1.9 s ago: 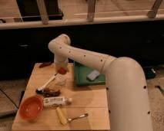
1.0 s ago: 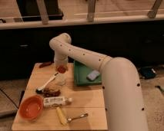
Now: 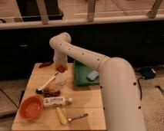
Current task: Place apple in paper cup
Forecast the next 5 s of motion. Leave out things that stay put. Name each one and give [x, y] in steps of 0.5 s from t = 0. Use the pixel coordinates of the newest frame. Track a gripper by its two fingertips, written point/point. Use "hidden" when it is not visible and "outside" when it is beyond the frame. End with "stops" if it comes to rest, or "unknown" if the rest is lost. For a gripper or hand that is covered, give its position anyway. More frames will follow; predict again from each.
robot's right gripper: [62, 72]/[59, 72] [63, 72]/[58, 72] [63, 72]/[58, 72] [63, 72]/[57, 72] [63, 72]/[57, 72] [63, 72]/[56, 72] stops

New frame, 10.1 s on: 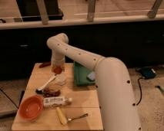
red apple: [58, 70] [58, 70] [58, 70] [58, 70] [58, 70] [59, 71] [62, 77] stops

